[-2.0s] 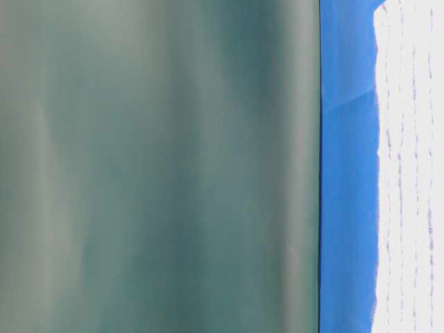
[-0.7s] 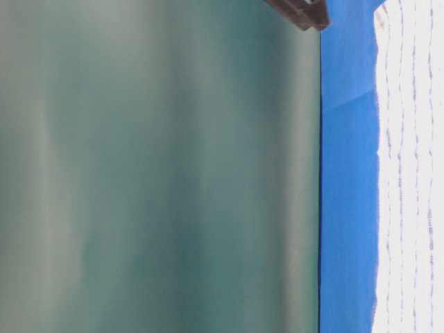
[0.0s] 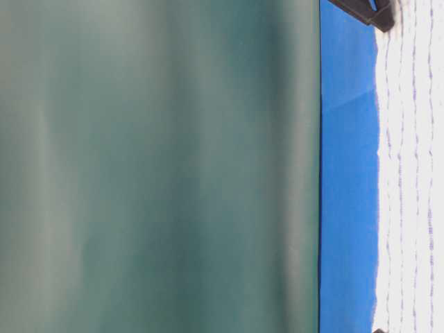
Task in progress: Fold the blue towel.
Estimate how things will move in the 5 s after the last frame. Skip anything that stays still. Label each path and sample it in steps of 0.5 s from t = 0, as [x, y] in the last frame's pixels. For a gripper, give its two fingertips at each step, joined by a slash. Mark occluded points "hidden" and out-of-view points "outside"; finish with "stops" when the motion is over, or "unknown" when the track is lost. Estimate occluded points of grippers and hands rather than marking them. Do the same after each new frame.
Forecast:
white towel with blue stripes: [412, 166] [411, 166] [406, 168] [401, 171] [429, 163] [442, 179] [443, 184] [443, 184] [443, 184] [442, 170] [441, 158]
left gripper: [379, 330]/[384, 332] outside [336, 331]/[340, 332] outside outside outside outside outside outside outside outside
right gripper: [389, 29]/[383, 27] [380, 28]/[377, 28] [358, 25]/[354, 27] outside outside outside outside outside outside outside outside

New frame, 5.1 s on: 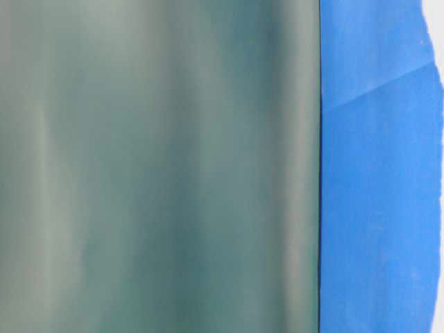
white towel with blue stripes: [441, 156] [412, 168] [398, 140] [388, 102] [379, 60] [386, 69] [396, 116] [397, 140] [400, 158] [402, 168] [402, 168]
left gripper: outside outside outside outside [338, 2]/[333, 0] [372, 19]/[366, 18] [429, 88]/[422, 85] [442, 138]/[440, 135] [441, 171]/[433, 168] [379, 224]/[369, 219] [283, 282]/[276, 276]
right gripper: outside outside outside outside [246, 118]/[243, 120] [262, 127]/[259, 129] [291, 154]/[288, 156] [301, 171]/[298, 174] [309, 180]/[305, 183] [295, 155]/[291, 159] [267, 108]/[263, 111]

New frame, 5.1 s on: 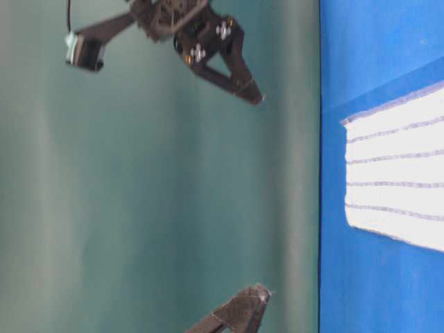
white towel with blue stripes: [402, 168] [402, 168] [402, 168] [402, 168] [402, 168] [402, 168] [401, 168] [390, 166] [392, 165] [408, 162] [430, 160]
left gripper: [267, 292]/[260, 286] [256, 280]/[249, 275] [251, 262]/[246, 259] [297, 234]/[292, 231] [343, 206]/[338, 203] [357, 205]/[352, 203] [356, 204]/[352, 202] [326, 201]/[321, 198] [337, 199]/[331, 196] [384, 202]/[380, 198] [443, 210]/[443, 205]
right gripper: [262, 100]/[258, 103] [272, 83]/[267, 86] [282, 94]/[276, 98] [320, 110]/[315, 113] [359, 126]/[354, 129] [357, 128]/[354, 132] [357, 126]/[353, 129] [338, 120]/[334, 124] [356, 101]/[351, 105] [397, 82]/[391, 88] [443, 71]/[435, 77]

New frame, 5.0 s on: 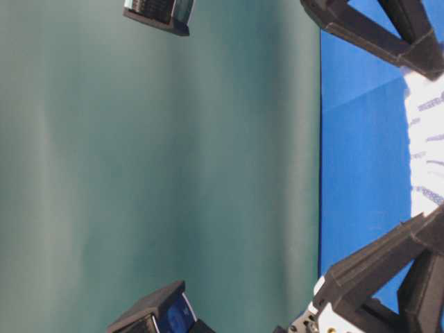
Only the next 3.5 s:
left gripper: [443, 210]/[443, 205] [443, 212]/[443, 206] [350, 272]/[342, 267] [255, 332]/[240, 327] outside outside outside outside

